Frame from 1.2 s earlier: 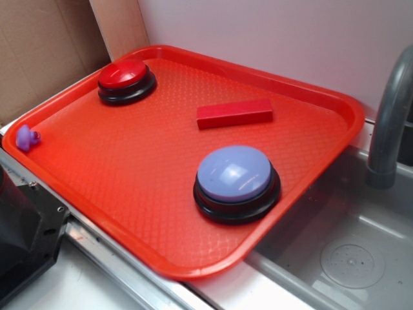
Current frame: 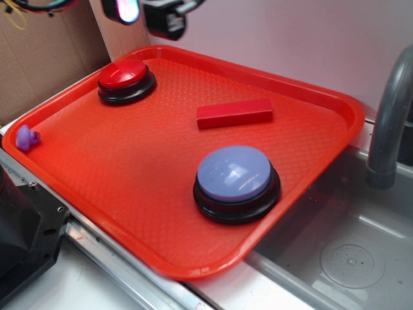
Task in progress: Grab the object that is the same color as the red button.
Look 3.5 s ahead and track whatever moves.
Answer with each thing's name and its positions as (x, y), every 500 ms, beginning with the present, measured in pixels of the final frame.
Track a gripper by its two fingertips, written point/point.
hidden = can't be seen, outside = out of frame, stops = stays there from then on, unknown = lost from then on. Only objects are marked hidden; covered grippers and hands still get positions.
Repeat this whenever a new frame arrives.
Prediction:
red rectangular block: (235, 114) (235, 114) (235, 114) (235, 114) (235, 114) (219, 104) (142, 57) (66, 11)
robot's right gripper: (134, 32)/(171, 44) (167, 34)/(184, 63) (203, 85)/(216, 113) (215, 107)/(227, 134) (210, 115)/(221, 139) (208, 119)/(217, 139) (105, 41)/(107, 61) outside

